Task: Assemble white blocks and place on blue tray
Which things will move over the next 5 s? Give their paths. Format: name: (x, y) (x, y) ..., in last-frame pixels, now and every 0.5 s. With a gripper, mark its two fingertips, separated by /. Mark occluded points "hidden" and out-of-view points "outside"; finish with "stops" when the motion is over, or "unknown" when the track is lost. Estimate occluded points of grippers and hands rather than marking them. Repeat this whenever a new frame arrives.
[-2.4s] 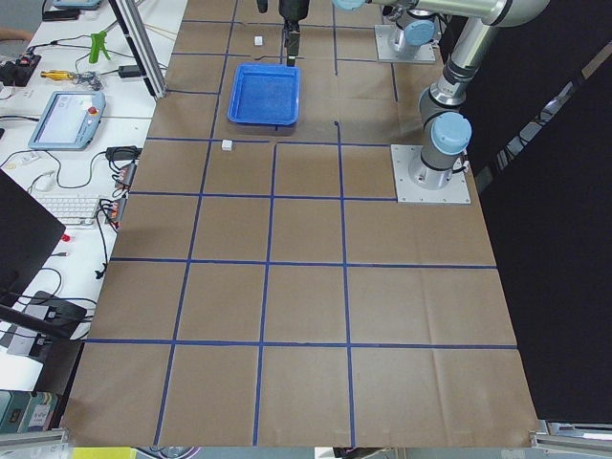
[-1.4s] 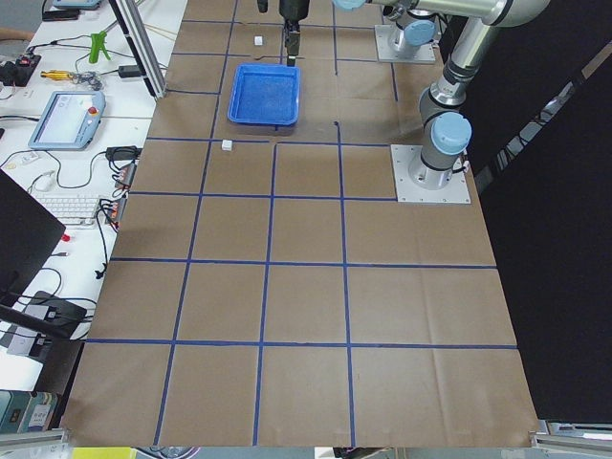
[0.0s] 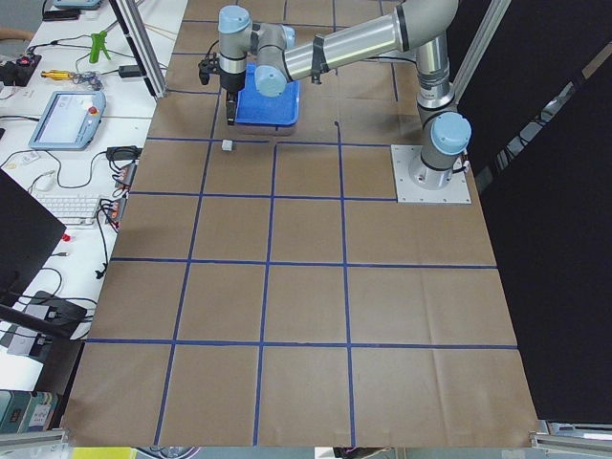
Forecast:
white block: (227, 145) (227, 145) (228, 142) (231, 130) (234, 118) (240, 107) (256, 100) (265, 97) stops
robot's left gripper: (231, 123)/(233, 106) (219, 143)/(222, 126) (223, 150)/(229, 134) (224, 149)/(227, 142) (222, 138)/(226, 132) (237, 105)/(244, 102) (255, 97)/(264, 97) (265, 96)/(273, 96) (264, 97)/(277, 97) (256, 87)/(278, 88) (262, 70)/(286, 70)
robot's right gripper: outside outside outside outside (268, 20)/(248, 20) (268, 31)/(249, 32) (271, 37)/(252, 39) (268, 40)/(253, 41) (262, 39)/(254, 39) (257, 27)/(250, 26) (265, 27)/(258, 27)

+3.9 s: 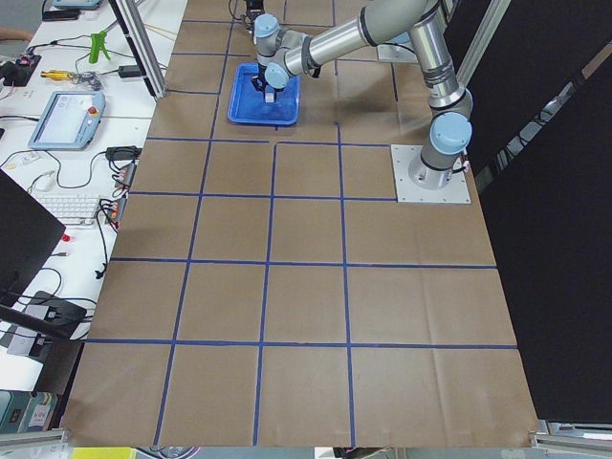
robot's left gripper: (266, 97)/(276, 98) (257, 90)/(278, 91) (259, 73)/(283, 73) (275, 60)/(302, 57) (273, 58)/(299, 52) (276, 68)/(294, 56) (283, 69)/(290, 52) (287, 65)/(291, 48) stops
robot's right gripper: (262, 40)/(255, 40) (257, 28)/(250, 28) (264, 25)/(256, 25) (272, 43)/(264, 42) (272, 66)/(263, 65) (271, 82)/(263, 81) (273, 87)/(266, 86) (275, 90)/(268, 89) stops

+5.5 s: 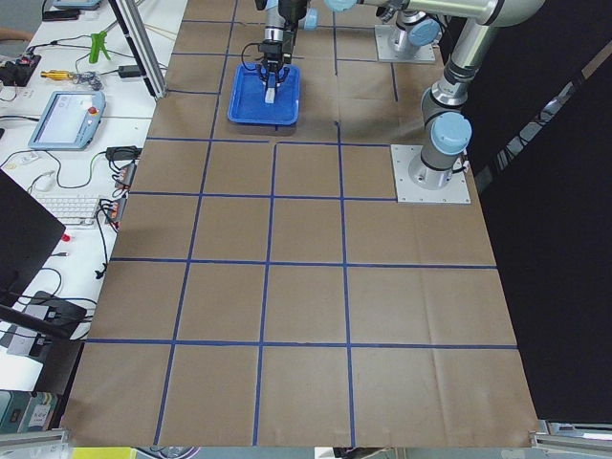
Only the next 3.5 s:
robot's right gripper: (276, 94)/(268, 93) (276, 93)/(267, 92) (277, 93)/(265, 91) (277, 83)/(257, 80) (276, 52)/(260, 47) (283, 14)/(273, 5) outside outside

